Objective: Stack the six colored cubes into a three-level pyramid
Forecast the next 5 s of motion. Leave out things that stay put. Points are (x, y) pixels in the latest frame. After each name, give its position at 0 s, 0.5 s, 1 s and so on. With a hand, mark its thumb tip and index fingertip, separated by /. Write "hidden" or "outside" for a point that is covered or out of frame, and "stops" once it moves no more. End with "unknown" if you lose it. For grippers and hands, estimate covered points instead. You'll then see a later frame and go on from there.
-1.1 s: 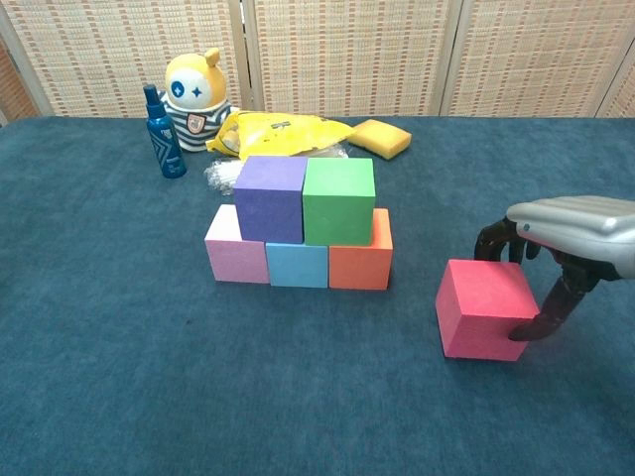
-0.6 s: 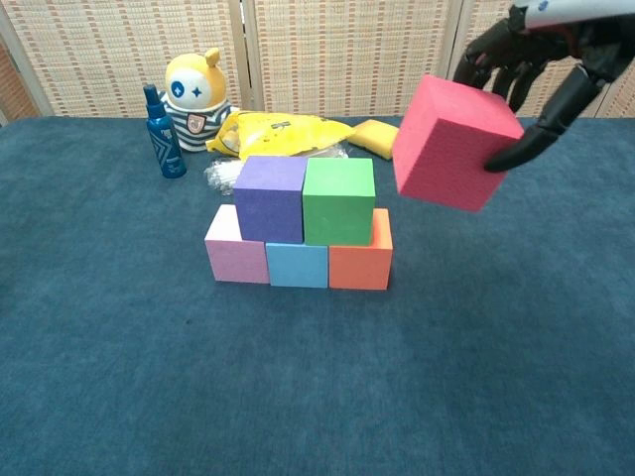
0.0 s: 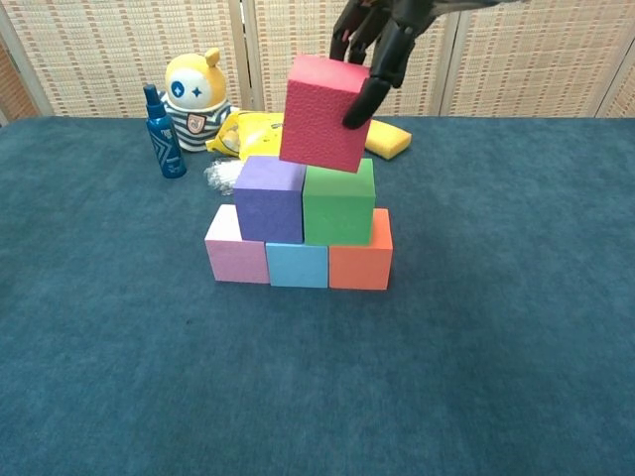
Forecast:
red cube: (326, 113) (300, 122) (293, 133) (292, 139) (303, 140) stops
right robot hand: (346, 124)/(334, 71) (316, 133)/(312, 83) (310, 144)/(304, 95) (309, 151)/(302, 101) (319, 152)/(312, 101) (321, 151)/(313, 102) (321, 154)/(308, 100) (324, 162)/(302, 89) (327, 164)/(302, 78) (359, 130)/(336, 43) (486, 169)/(449, 82)

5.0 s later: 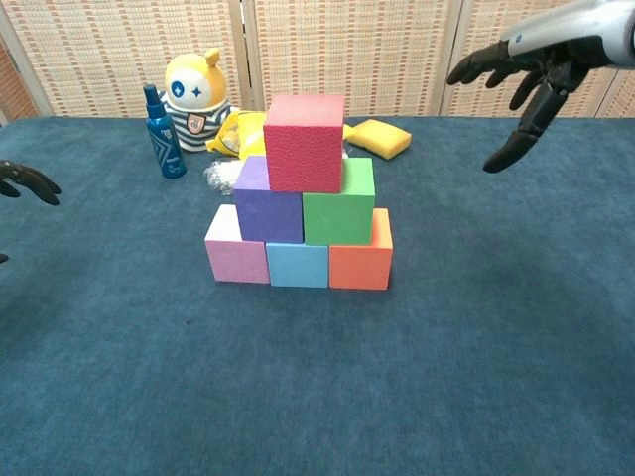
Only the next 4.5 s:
left robot hand: (7, 258)/(58, 203) (100, 263)/(133, 227) (156, 276)/(181, 245) (183, 288)/(208, 253) (194, 291)/(213, 253) (200, 288)/(219, 252) (202, 289)/(220, 251) (187, 282)/(209, 245) (100, 243)/(127, 199) (0, 203)/(29, 145)
right robot hand: (486, 169)/(449, 82) (463, 222)/(432, 141) (417, 244)/(393, 168) (388, 246)/(366, 172) (385, 248)/(363, 176) (386, 249)/(363, 176) (386, 249)/(364, 176) (394, 244)/(372, 169) (468, 209)/(445, 122) (566, 168)/(538, 65)

